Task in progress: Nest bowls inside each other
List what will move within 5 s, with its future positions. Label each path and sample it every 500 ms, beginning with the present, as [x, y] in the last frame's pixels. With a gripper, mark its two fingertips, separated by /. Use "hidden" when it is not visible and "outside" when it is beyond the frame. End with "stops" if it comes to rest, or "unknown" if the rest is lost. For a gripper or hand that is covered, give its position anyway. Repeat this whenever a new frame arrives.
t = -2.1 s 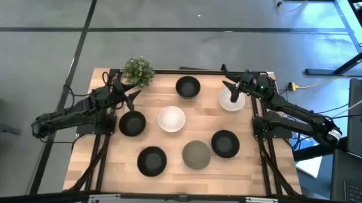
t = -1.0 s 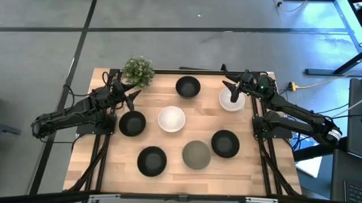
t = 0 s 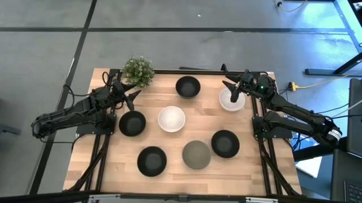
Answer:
robot's right gripper: [223, 81]/[225, 76] [223, 81]/[225, 76] [223, 81]/[225, 76] [223, 81]/[225, 76] [223, 81]/[225, 76] [222, 81]/[226, 75] [223, 84]/[227, 76] [235, 87]/[241, 78] [239, 89]/[248, 84] [238, 95]/[246, 92] [238, 98]/[246, 95]

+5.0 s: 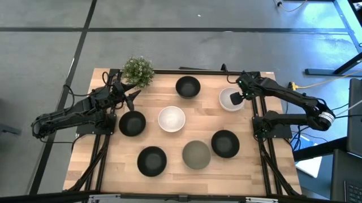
white bowl: [232, 99] [232, 99] [230, 99] [228, 99] [226, 99] [216, 97] [198, 106] [180, 118] [173, 119] stops
robot's right gripper: [238, 98]/[246, 95] [237, 99]/[245, 96] [239, 97]/[241, 96] [239, 96]/[239, 96] [236, 93]/[236, 93] [226, 87]/[226, 87] [202, 95]/[202, 95] [181, 107]/[181, 107] [177, 106]/[177, 106] [176, 106]/[177, 104] [185, 99]/[188, 92]

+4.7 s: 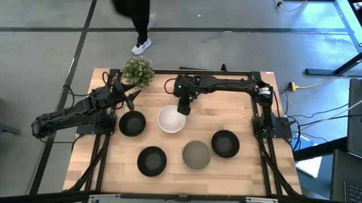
robot's right gripper: [179, 105]/[181, 101] [186, 97]/[189, 90] [186, 97]/[188, 89] [191, 103]/[192, 96] [191, 105]/[192, 96] [199, 127]/[199, 118] [198, 141]/[199, 132] [199, 144]/[199, 136] [198, 143]/[198, 138] [198, 144]/[198, 139] [198, 141]/[198, 141]

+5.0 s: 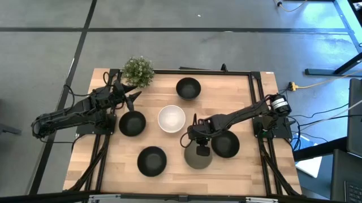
grey-green bowl: [198, 155] [190, 141] [181, 120] [176, 117] [174, 119] stops
robot's right gripper: [198, 141]/[198, 141] [193, 130]/[193, 130] [180, 105]/[180, 105] [178, 107]/[178, 106] [175, 109]/[175, 107] [176, 110]/[177, 102] [184, 100]/[185, 88] [202, 102]/[204, 90] [221, 120]/[223, 110] [223, 133]/[225, 124] [224, 135]/[226, 126]

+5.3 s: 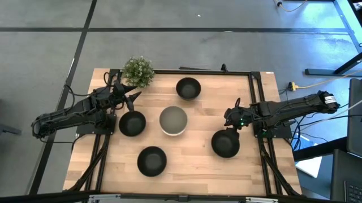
black bowl: [225, 144] [225, 144] [225, 144] [224, 144] [216, 139] [198, 130] [182, 122] [177, 119] stops
robot's right gripper: [222, 135]/[225, 126] [223, 134]/[226, 126] [226, 137]/[229, 130] [226, 134]/[226, 134] [220, 132]/[220, 132] [199, 119]/[199, 119] [181, 110]/[181, 110] [177, 106]/[177, 106] [177, 109]/[177, 109] [176, 113]/[176, 109] [170, 105]/[170, 98]

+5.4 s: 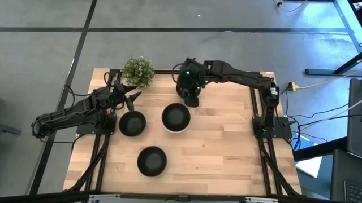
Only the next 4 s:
robot's right gripper: [181, 97]/[181, 90] [183, 93]/[183, 86] [193, 95]/[193, 89] [198, 96]/[200, 91] [197, 97]/[200, 88] [196, 97]/[199, 88] [196, 103]/[198, 93] [196, 103]/[196, 92] [195, 105]/[195, 96]

